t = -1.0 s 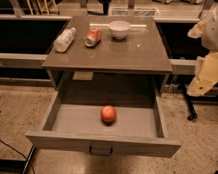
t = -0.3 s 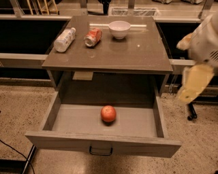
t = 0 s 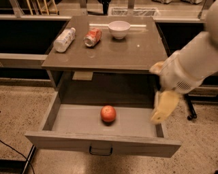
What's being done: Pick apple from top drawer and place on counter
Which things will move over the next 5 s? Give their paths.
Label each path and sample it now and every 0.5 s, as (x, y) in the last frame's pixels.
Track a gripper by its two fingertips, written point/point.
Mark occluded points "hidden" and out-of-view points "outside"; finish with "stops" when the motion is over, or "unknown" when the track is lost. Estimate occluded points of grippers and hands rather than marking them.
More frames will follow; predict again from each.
red apple: (108, 114) (108, 114) (108, 114) (108, 114) (108, 114) (108, 114) (108, 114) (111, 111) (117, 102) (127, 84) (130, 68)
robot gripper: (153, 122)/(150, 71) (146, 134)/(140, 82) (134, 133)/(130, 86) (118, 126)/(120, 87) (108, 126)/(115, 92) (105, 126)/(111, 97) (102, 120)/(106, 104) (104, 117)/(108, 101) (111, 109)/(114, 92) (120, 91)/(124, 75) (123, 73)/(127, 59)

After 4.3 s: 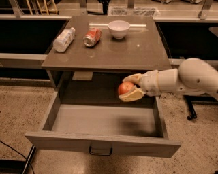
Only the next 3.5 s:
red apple: (126, 90) (129, 74) (132, 57) (131, 46) (123, 50) stops
robot gripper: (120, 97)/(123, 81) (122, 79)/(126, 65) (125, 61)/(129, 49) (123, 48)/(128, 38) (115, 52)/(121, 42) (115, 51)/(122, 41) (120, 48)/(130, 31) (128, 43)/(143, 17)

